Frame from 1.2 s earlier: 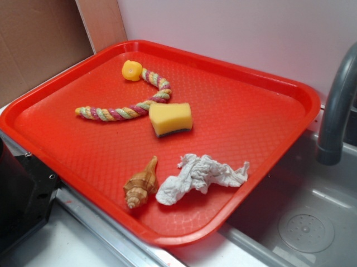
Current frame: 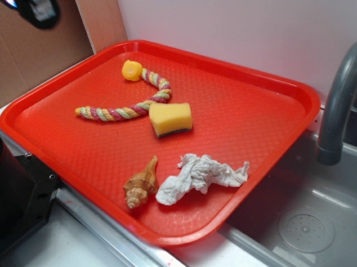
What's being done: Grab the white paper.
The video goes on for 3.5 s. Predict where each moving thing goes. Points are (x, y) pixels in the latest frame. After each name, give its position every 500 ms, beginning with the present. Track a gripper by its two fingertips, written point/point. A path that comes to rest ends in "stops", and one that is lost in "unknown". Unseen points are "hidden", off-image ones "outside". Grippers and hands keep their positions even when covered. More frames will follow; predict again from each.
crumpled white paper: (201, 177) (201, 177) (201, 177) (201, 177) (201, 177) (191, 158) (144, 61) (70, 4)
robot's right gripper: (22, 3)/(44, 16) (103, 54)/(124, 75) (158, 107)/(182, 136) (182, 155)/(206, 190) (186, 180)/(201, 204) (183, 182)/(191, 193) (128, 74)/(138, 78) (65, 13)/(75, 12)

